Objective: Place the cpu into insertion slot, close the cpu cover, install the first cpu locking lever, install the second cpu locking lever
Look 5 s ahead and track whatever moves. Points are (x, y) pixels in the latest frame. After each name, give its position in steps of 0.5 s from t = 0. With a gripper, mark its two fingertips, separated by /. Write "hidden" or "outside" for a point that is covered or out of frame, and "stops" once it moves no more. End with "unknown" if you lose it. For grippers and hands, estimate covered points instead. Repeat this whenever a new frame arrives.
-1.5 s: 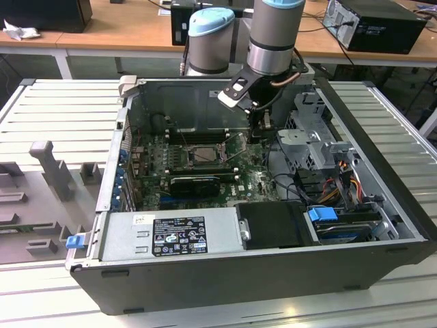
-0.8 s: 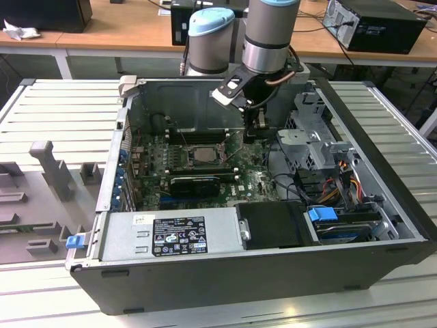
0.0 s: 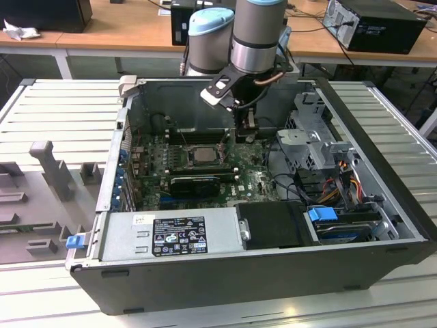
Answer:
metal CPU socket cover: (225, 143) (224, 142) (223, 142) (221, 142) (210, 150) (206, 154) stops
gripper: (239, 149)/(239, 149) (237, 149)/(237, 149) (234, 149)/(234, 149) (231, 149)/(231, 149) (226, 150)/(226, 149) (223, 152)/(223, 151) (221, 154)/(221, 154) (216, 154)/(216, 154) (213, 154)/(213, 154) (208, 154)/(208, 154) (206, 154)/(206, 154)

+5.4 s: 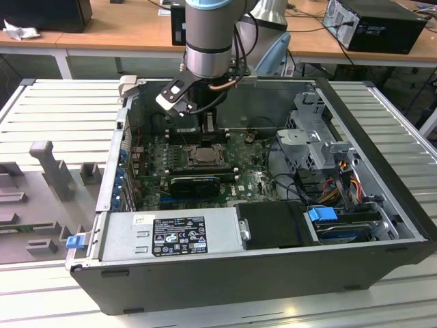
gripper: (205, 153)/(205, 153) (205, 148)/(205, 148) (205, 144)/(205, 144) (206, 140)/(206, 139) stops

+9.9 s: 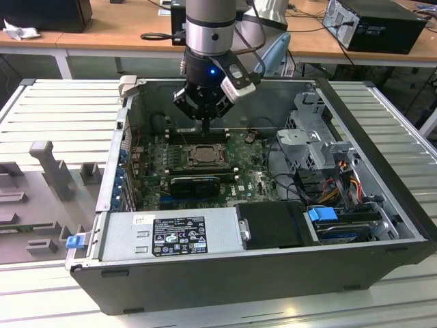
gripper: (204, 140)/(204, 140) (198, 140)/(197, 140) (186, 141)/(186, 141) (179, 141)/(178, 141) (173, 140)/(173, 141) (171, 139)/(171, 139) (171, 136)/(171, 136) (172, 135)/(171, 135) (175, 135)/(175, 135) (181, 135)/(181, 135) (184, 135)/(184, 135)

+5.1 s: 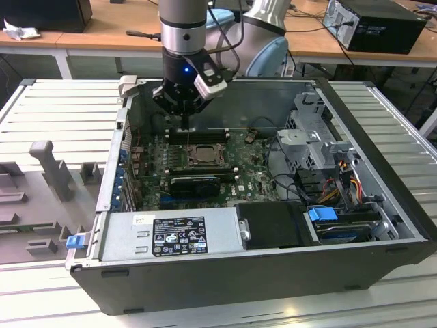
thin metal CPU locking lever: (188, 134) (197, 137) (202, 139) stops
gripper: (185, 135)/(185, 135) (191, 135)/(191, 135) (194, 135)/(194, 135) (194, 134)/(194, 134) (196, 136)/(196, 137) (200, 140)/(199, 140) (202, 141)/(202, 141) (204, 141)/(203, 141) stops

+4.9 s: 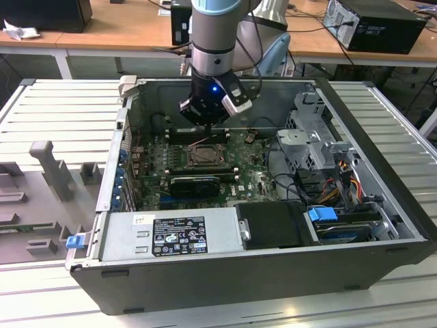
gripper: (206, 142)/(206, 142) (208, 143)/(207, 143) (209, 144)/(209, 144) (209, 145)/(209, 145) (209, 146)/(209, 146) stops

